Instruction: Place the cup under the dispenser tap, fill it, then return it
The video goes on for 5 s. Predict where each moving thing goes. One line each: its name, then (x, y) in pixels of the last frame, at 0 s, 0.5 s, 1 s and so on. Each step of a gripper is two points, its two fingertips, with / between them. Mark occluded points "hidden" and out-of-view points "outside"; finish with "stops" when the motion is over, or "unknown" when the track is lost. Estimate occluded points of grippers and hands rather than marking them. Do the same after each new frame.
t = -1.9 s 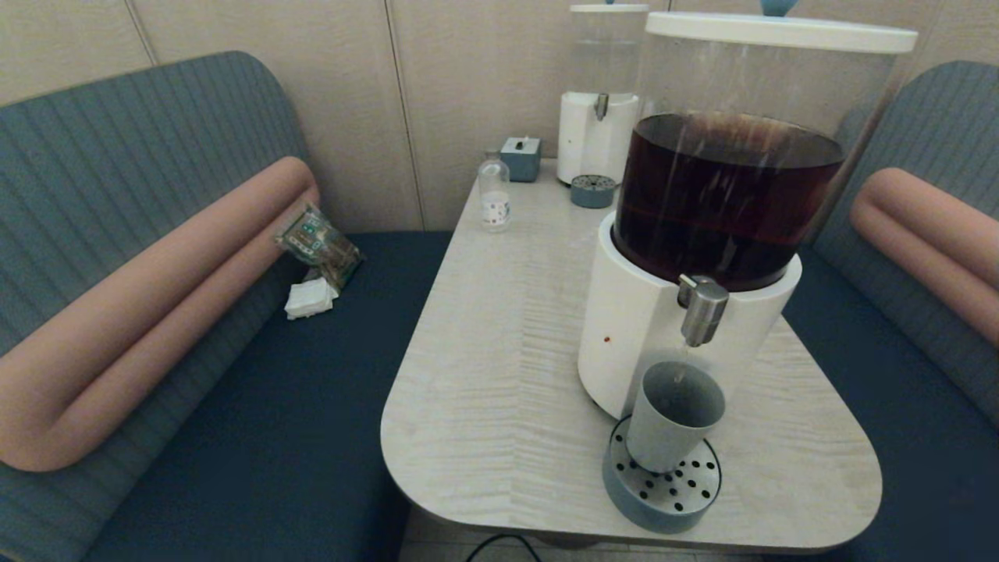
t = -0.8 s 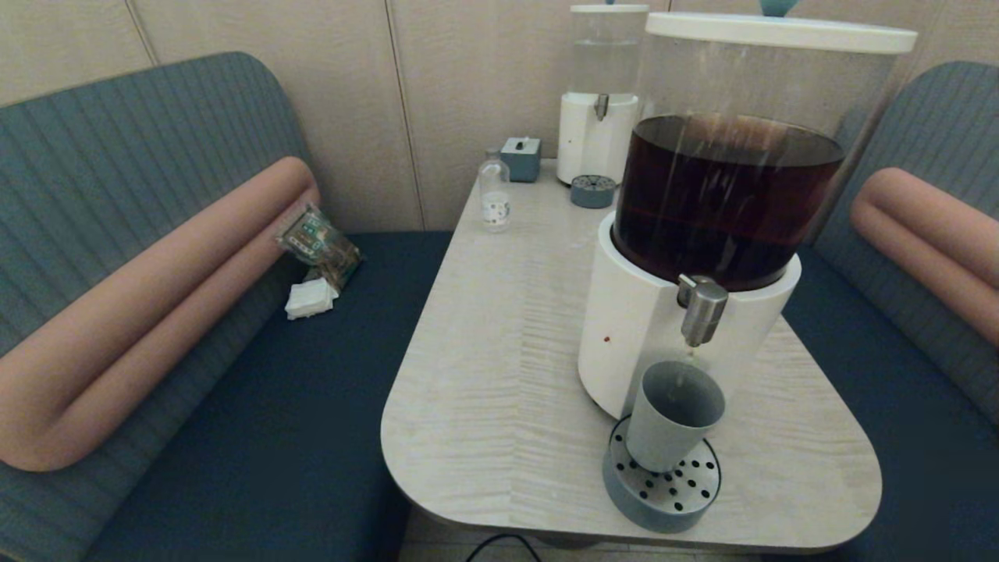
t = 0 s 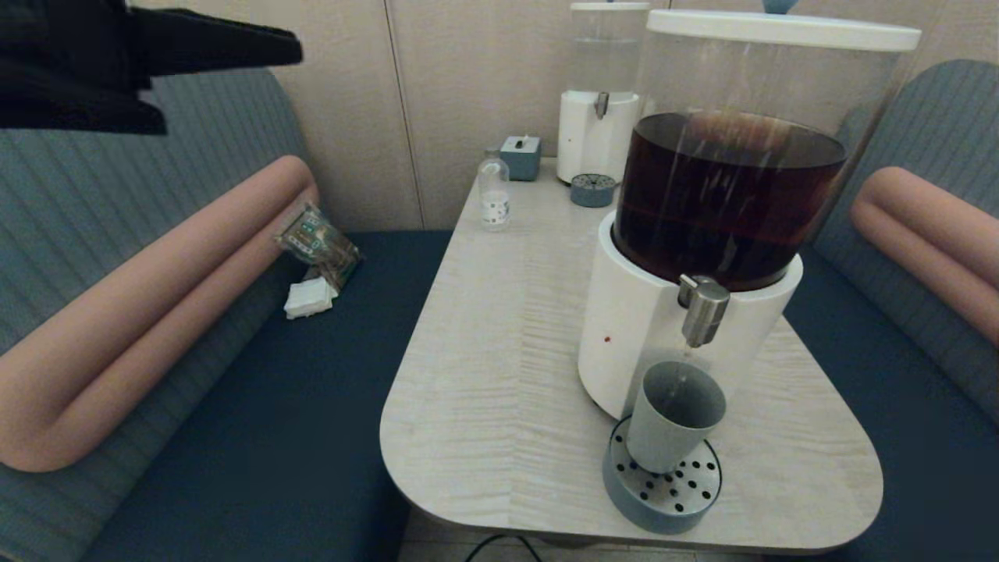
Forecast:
robot's left gripper: (288, 39)/(289, 39) (393, 159)/(394, 160) (430, 195)/(430, 196) (488, 230)/(488, 232) (562, 257)/(562, 259) (627, 290)/(627, 292) (662, 307)/(662, 309) (670, 298)/(670, 300) (682, 306)/(683, 308) (687, 293)/(688, 295) (694, 281)/(695, 283)

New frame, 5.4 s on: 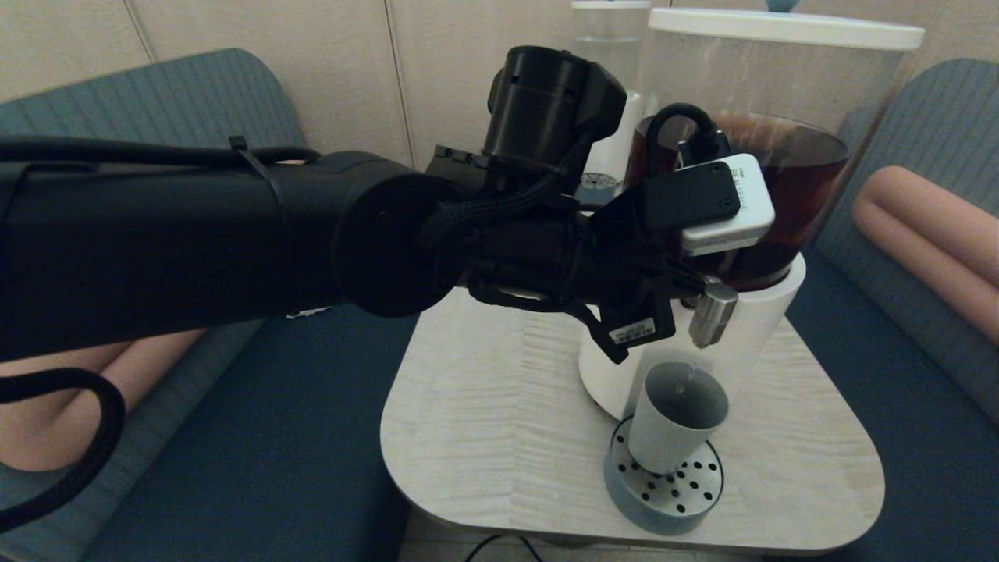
robot's left gripper: (702, 279)/(703, 281) (708, 283)/(708, 285) (715, 278)/(715, 281) (713, 278)/(713, 280) (691, 292)/(692, 294) (604, 280)/(605, 282) (496, 148)/(497, 149) (401, 69)/(403, 69) (375, 167)/(376, 168) (409, 225)/(442, 251) (470, 336)/(492, 417)

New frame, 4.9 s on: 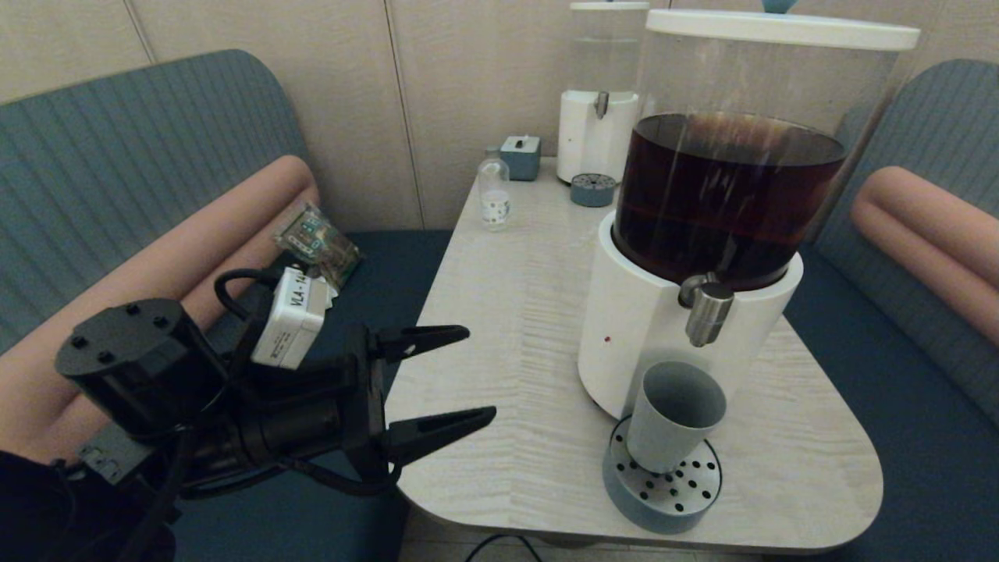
robot's left gripper: (463, 326)/(489, 402) (536, 375)/(554, 466) (609, 374)/(636, 459) (615, 383)/(642, 465) (627, 386)/(659, 464) (645, 387)/(678, 467) (657, 398)/(691, 477) (665, 395)/(700, 472) (670, 383)/(708, 458) (680, 385)/(705, 431) (670, 398)/(696, 445)

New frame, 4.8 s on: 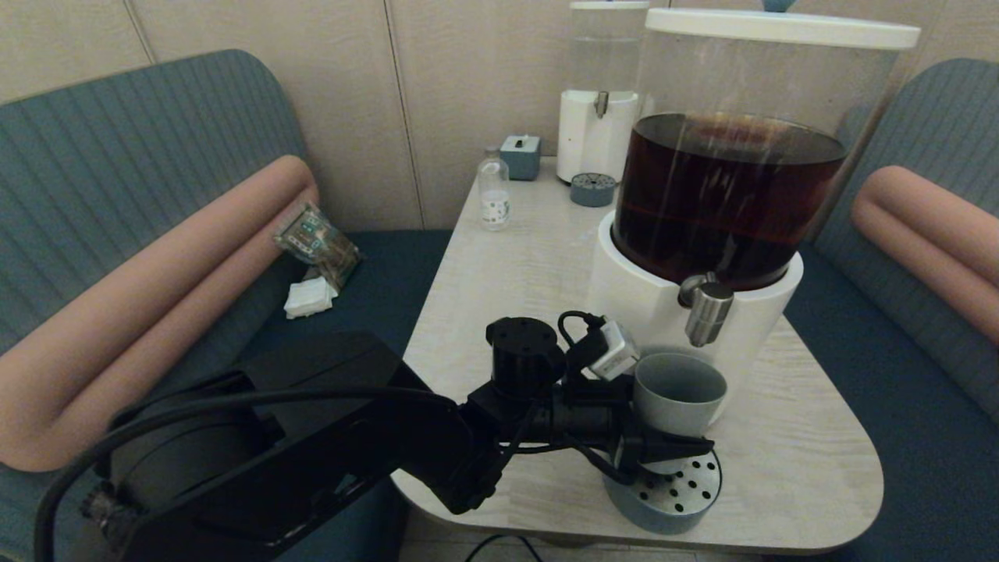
grey-green cup: (677, 411) (633, 405) (540, 352) (479, 308) (471, 299) (470, 312) (470, 317) (472, 320) stops
robot's left gripper: (679, 387)/(704, 433) (642, 392)/(668, 439) (545, 339)/(571, 372) (480, 274)/(504, 297) (476, 285)/(498, 304) (474, 300)/(496, 318) (469, 295)/(500, 321) (459, 312)/(494, 341) (429, 336)/(468, 366) (370, 327)/(416, 355) (283, 329)/(318, 350)

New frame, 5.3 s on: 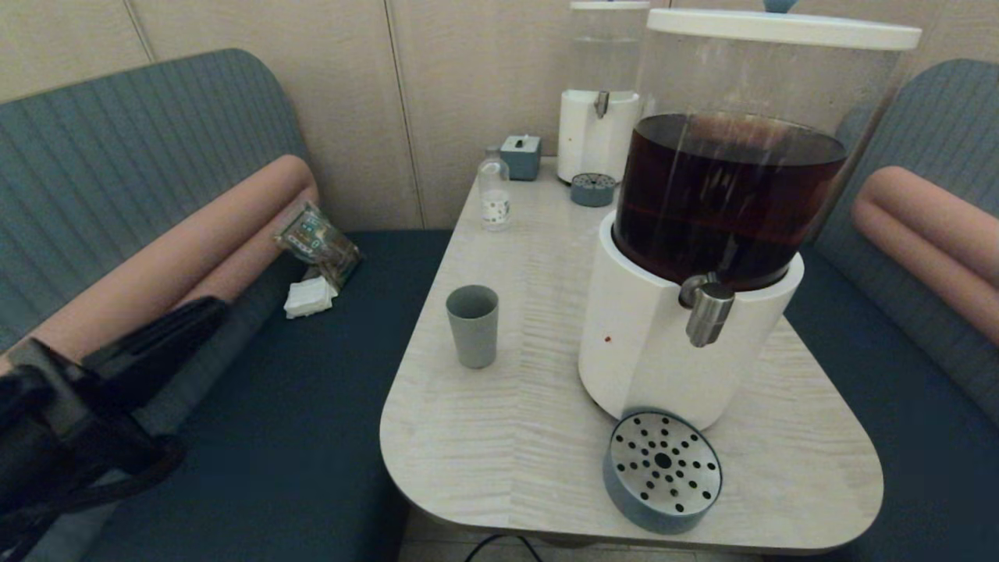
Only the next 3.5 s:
robot's left gripper: (208, 299)/(210, 300) outside outside outside outside outside stops

